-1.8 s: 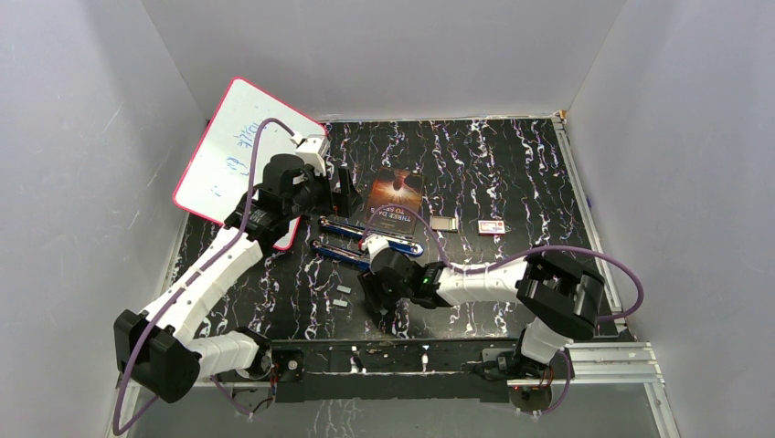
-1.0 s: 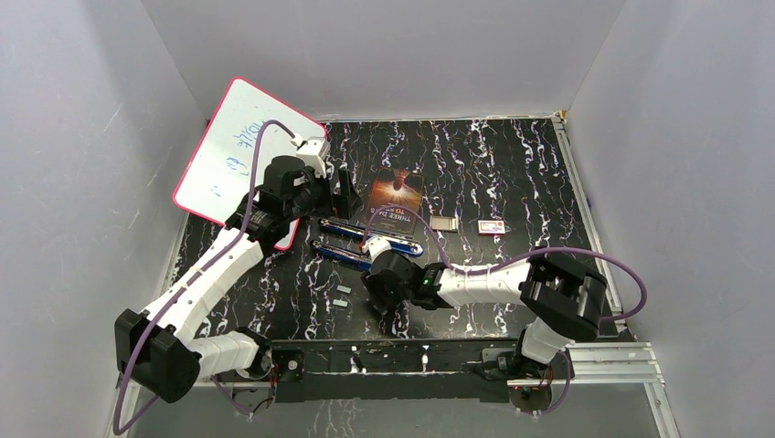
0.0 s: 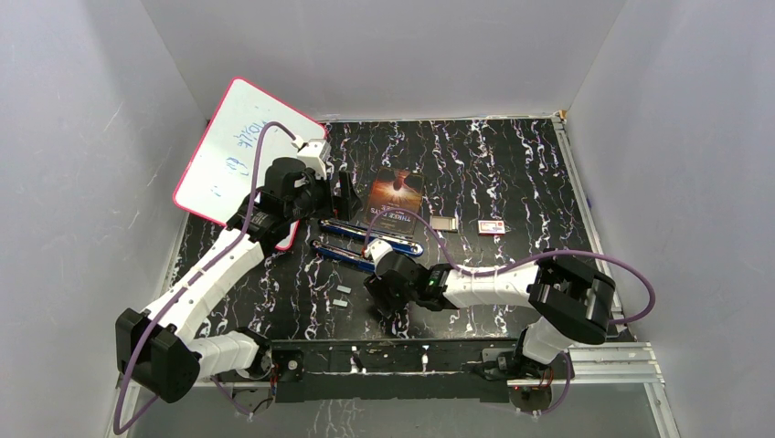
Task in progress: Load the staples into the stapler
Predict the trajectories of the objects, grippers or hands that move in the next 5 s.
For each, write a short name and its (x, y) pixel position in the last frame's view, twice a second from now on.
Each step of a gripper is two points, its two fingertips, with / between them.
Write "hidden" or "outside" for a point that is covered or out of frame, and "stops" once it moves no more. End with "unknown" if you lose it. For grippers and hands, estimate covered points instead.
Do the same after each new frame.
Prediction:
robot's left gripper: (329, 197)/(362, 201) (330, 196)/(363, 201) (330, 197)/(363, 201) (331, 197)/(363, 202) (333, 196)/(365, 201) (336, 198)/(367, 203) (336, 200)/(367, 205) (335, 203)/(366, 207) (327, 203)/(360, 206) (324, 203)/(358, 205) (318, 208)/(353, 209)
robot's right gripper: (377, 305)/(391, 293) (380, 307)/(394, 295) (384, 310)/(399, 297) (394, 314)/(407, 302) (402, 314)/(414, 303) (402, 328)/(418, 314) (399, 329)/(413, 316) (402, 324)/(406, 320) (368, 287)/(386, 271) (384, 290)/(402, 276) (372, 310)/(386, 295)

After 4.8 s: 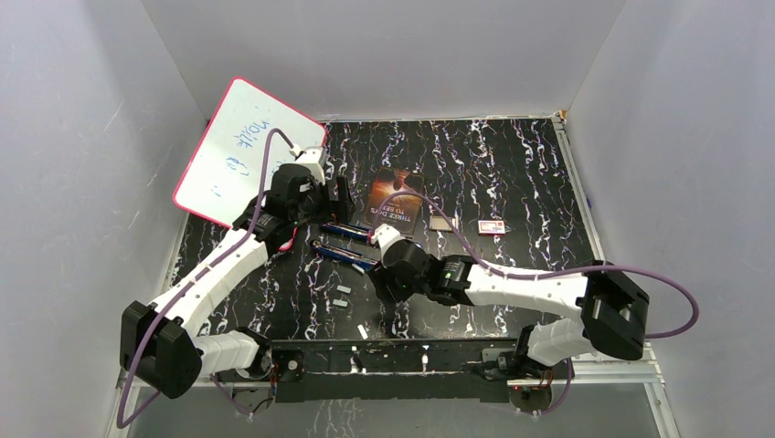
silver staple strip: (362, 332) (362, 330) hidden hidden hidden hidden hidden hidden hidden (405, 234) (392, 232)
robot's left gripper: (321, 205)/(355, 206) (316, 215)/(350, 215) (314, 220)/(348, 221) (313, 221)/(347, 222) (312, 221)/(346, 222) (312, 221)/(346, 221) (312, 221)/(346, 221) (312, 221)/(346, 221) (313, 218)/(347, 218) (342, 182)/(365, 198) (372, 190)/(374, 221)
robot's right gripper: (378, 294)/(394, 280) (368, 329)/(383, 313) (354, 335)/(369, 319) (359, 331)/(367, 324) (365, 323)/(370, 318) (374, 328)/(385, 318) (373, 326)/(381, 319) (371, 325)/(378, 318) (376, 320)/(379, 318) (407, 239)/(409, 238) (399, 231)/(400, 227)

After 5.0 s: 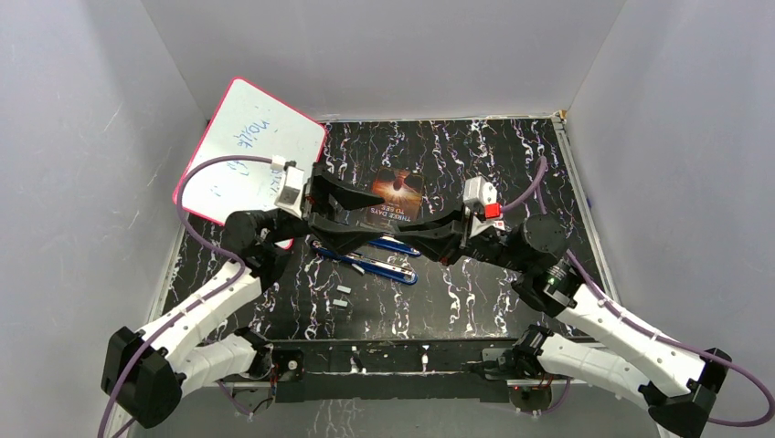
robot's left gripper: (383, 197)/(383, 228) (391, 207)/(390, 225) (391, 218)/(391, 221) (390, 222)/(390, 227) (377, 221)/(378, 225) (371, 240)/(372, 243) (363, 298)/(363, 301) (345, 316)/(344, 319) (342, 318)/(341, 321) (343, 316)/(342, 321) (353, 301)/(351, 312)
robot's right gripper: (394, 231)/(395, 227) (391, 233)/(392, 229) (392, 230)/(393, 226) (394, 249)/(403, 215) (415, 196)/(443, 180) (444, 190)/(471, 189) (450, 200)/(473, 203) stops

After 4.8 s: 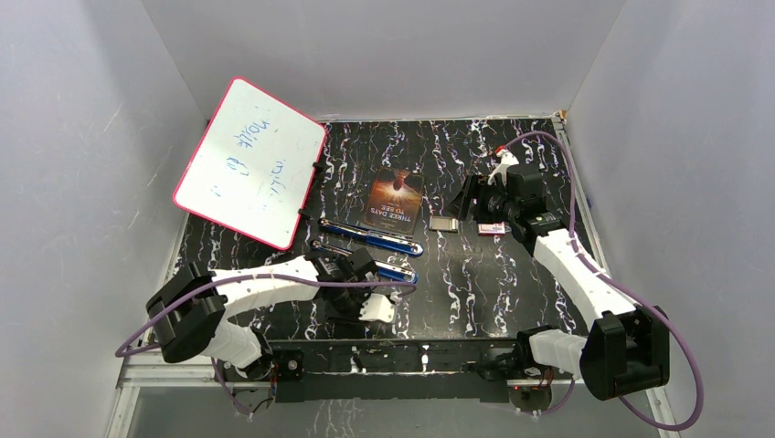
robot's left gripper: (345, 312)/(342, 321) (361, 240)/(374, 262) (326, 219)/(349, 222) (323, 233)/(346, 233) (318, 231)/(342, 230) (316, 230)/(341, 230) (317, 230)/(341, 230) (317, 231)/(342, 231) (317, 231)/(342, 231) (319, 230)/(343, 227) (318, 221)/(339, 211)
robot's right gripper: (446, 207)/(469, 209) (449, 208)/(472, 208) (377, 264)/(397, 254) (362, 286)/(381, 274) (351, 277)/(371, 266) (355, 269)/(364, 263) (356, 269)/(363, 264) (356, 273)/(363, 266) (358, 273)/(363, 268) (364, 273)/(365, 272) (365, 265)/(366, 264)

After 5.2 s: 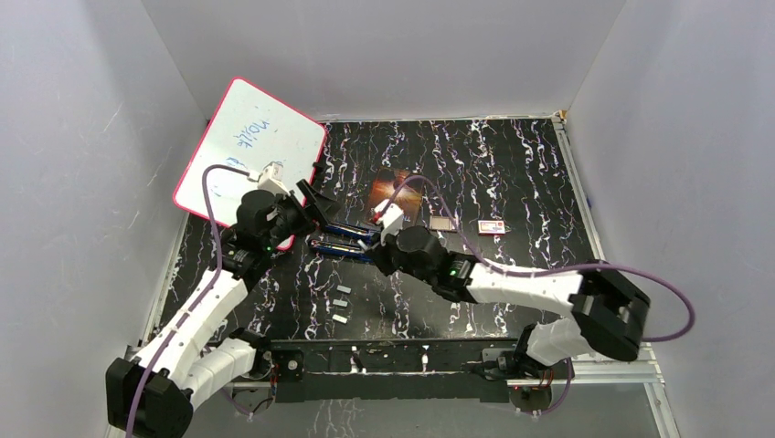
silver staple strip: hidden (371, 196) (372, 196) hidden hidden hidden hidden hidden hidden (366, 307) (366, 307)
robot's left gripper: (322, 213)/(341, 203) (348, 187)/(364, 182) (364, 189)/(377, 187) (373, 186)/(376, 186) (370, 186)/(373, 186) (381, 270)/(382, 275) (372, 306)/(371, 311) (368, 304)/(367, 309) (370, 299)/(368, 312) (383, 277)/(381, 302) (340, 207)/(360, 221)
robot's right gripper: (366, 251)/(367, 250) (371, 199)/(372, 199) (372, 199)/(373, 198) (371, 200)/(372, 200) (387, 213)/(411, 200) (432, 207)/(462, 201) (447, 203)/(477, 200) (444, 205)/(474, 202) (442, 205)/(473, 202) (441, 206)/(471, 203) (426, 204)/(452, 200)

